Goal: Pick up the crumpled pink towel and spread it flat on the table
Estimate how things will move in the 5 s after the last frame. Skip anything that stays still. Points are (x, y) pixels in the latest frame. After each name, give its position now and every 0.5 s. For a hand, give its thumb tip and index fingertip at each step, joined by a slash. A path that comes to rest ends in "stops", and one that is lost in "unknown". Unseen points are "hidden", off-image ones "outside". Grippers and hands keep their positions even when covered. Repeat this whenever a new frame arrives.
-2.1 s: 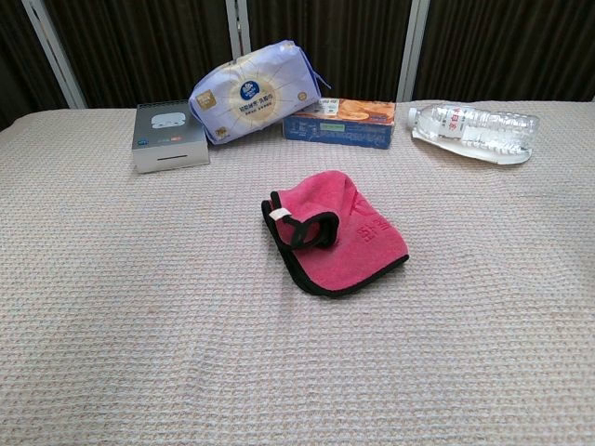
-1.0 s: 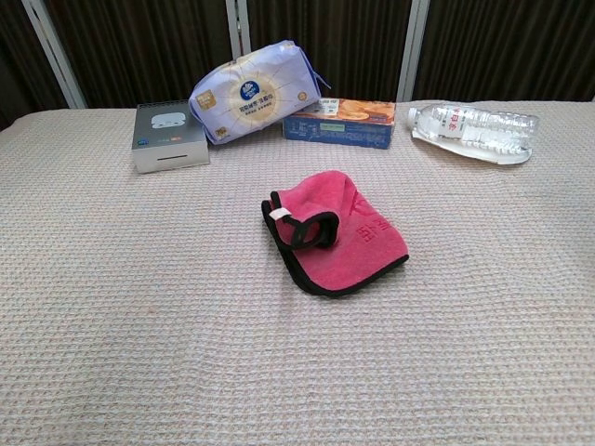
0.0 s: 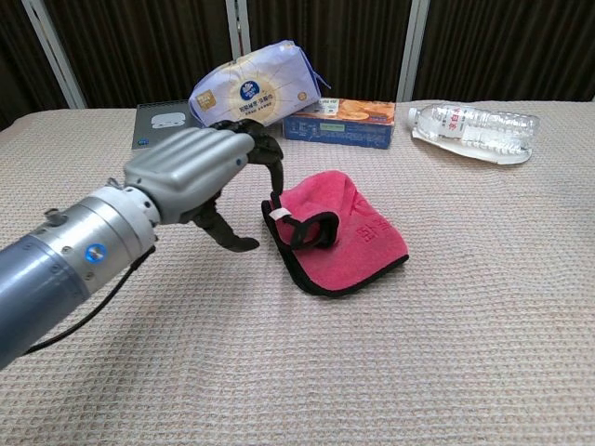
pink towel with black trim: (335, 234) (335, 234) (335, 234) (335, 233) (336, 228) (359, 199) (462, 151) (448, 130) (440, 130) (437, 128) (435, 128)
left robot hand: (258, 244)/(278, 194) (306, 232)/(314, 208) (306, 225)/(309, 210) (312, 209)/(316, 204) (323, 160)/(327, 154) (428, 63)/(435, 56) outside outside outside outside outside
right robot hand: outside outside outside outside outside outside (588, 196)/(593, 107) (549, 198)/(546, 114) (519, 210)/(522, 167) (510, 209)/(520, 180) (514, 200)/(522, 187)

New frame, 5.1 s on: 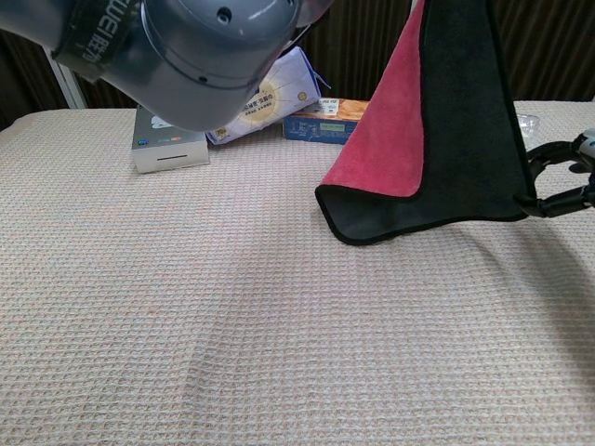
pink towel with black trim: (434, 128) (421, 129) (386, 122) (370, 108) (375, 99) (381, 95) (383, 139) (377, 175) (369, 203) (364, 217) (357, 230)
left robot hand: outside outside outside outside outside (322, 2)/(325, 0) (303, 96)/(307, 85) (280, 166)/(284, 157) (257, 223)/(261, 215) (240, 249)/(244, 241) (218, 267)/(222, 258)
right robot hand: (515, 198)/(522, 189) (522, 146)/(528, 136) (500, 73)/(506, 62) outside outside outside (484, 95)/(480, 84) (500, 169)/(498, 157) (512, 223)/(513, 212) (520, 246)/(523, 234) (518, 278)/(520, 266)

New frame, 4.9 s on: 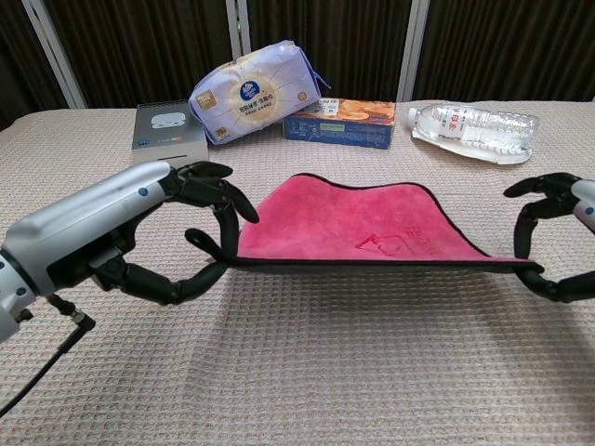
pink towel with black trim: (359, 228) (349, 239) (346, 249) (348, 261) (344, 275) (342, 288) (344, 301) (346, 314) (348, 327) stops
left robot hand: (225, 265)/(230, 256) (197, 271)/(202, 263) (191, 283)/(196, 274) (191, 306)/(197, 298) (179, 324)/(185, 317) (170, 344)/(176, 336) (170, 371)/(176, 364) (170, 408)/(187, 388) (153, 444)/(197, 398) (138, 411)/(208, 310) (136, 315)/(198, 239)
right robot hand: (520, 271)/(522, 259) (508, 296)/(512, 285) (503, 310)/(507, 299) (508, 327)/(512, 316) (507, 351)/(510, 339) (504, 374)/(506, 361) (502, 392)/(503, 378) (504, 401)/(493, 374) (505, 413)/(467, 356) (505, 395)/(464, 281) (515, 359)/(476, 243)

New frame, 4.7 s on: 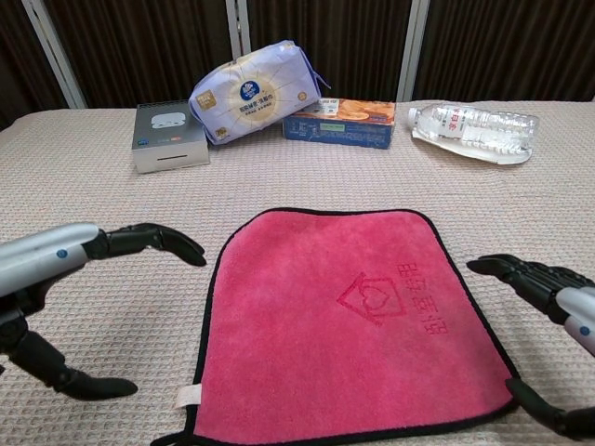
left robot hand: (137, 387)/(204, 264) (136, 267)/(194, 222) (150, 235)/(199, 221) (200, 246)/(239, 231) (213, 251)/(249, 237) (201, 259)/(240, 245) (176, 248)/(215, 236) (164, 281)/(219, 226) (152, 270)/(207, 192) (142, 261)/(196, 165) outside
right robot hand: (508, 381)/(468, 266) (521, 345)/(482, 229) (526, 322)/(489, 211) (536, 303)/(500, 196) (535, 304)/(499, 198) (535, 311)/(497, 203) (531, 320)/(494, 208) (532, 323)/(495, 214) (550, 311)/(511, 200) (565, 302)/(524, 190) outside

